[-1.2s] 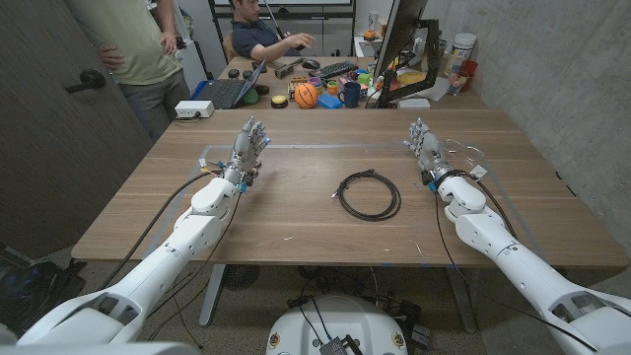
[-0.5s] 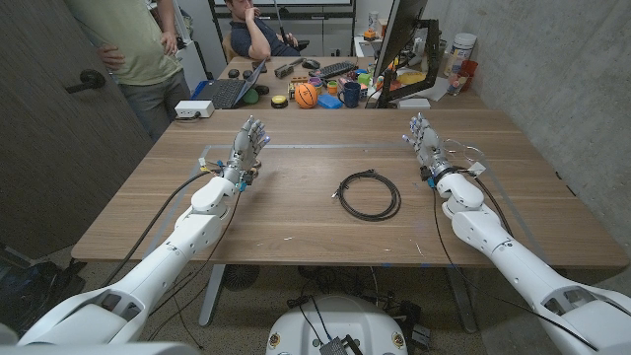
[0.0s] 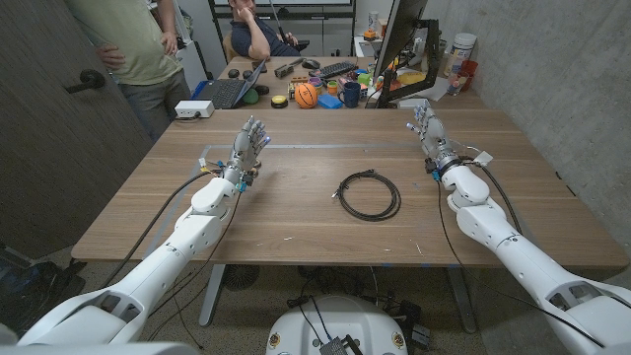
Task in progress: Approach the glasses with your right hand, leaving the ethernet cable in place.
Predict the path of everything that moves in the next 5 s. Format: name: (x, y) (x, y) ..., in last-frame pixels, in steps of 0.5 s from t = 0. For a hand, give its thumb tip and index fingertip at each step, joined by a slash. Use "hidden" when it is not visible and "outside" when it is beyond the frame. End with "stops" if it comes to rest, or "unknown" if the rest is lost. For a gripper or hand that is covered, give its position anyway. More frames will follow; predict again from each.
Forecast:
right robot hand: (407, 124)/(425, 103) (421, 109)/(431, 88) (432, 98)/(441, 75) (440, 83)/(449, 68) (443, 73)/(458, 64) (442, 75)/(464, 61) (443, 81)/(466, 62) (445, 92)/(468, 73) (447, 104)/(470, 85) (449, 116)/(471, 96) (449, 127)/(470, 105)

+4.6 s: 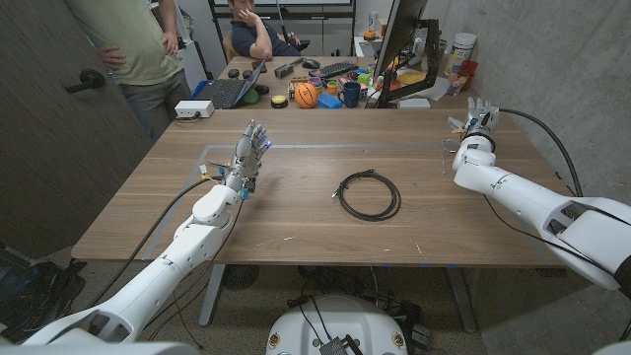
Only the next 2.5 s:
right robot hand: (449, 118)/(470, 98) (449, 129)/(469, 106) (446, 137)/(464, 115) (446, 140)/(464, 122) (446, 143)/(464, 128) (446, 144)/(464, 130)
seated person's left-side hand: (245, 16)/(242, 10) (245, 16)/(242, 10) (245, 16)/(242, 10) (283, 38)/(286, 35) (315, 58)/(322, 58) (315, 67)/(321, 69)

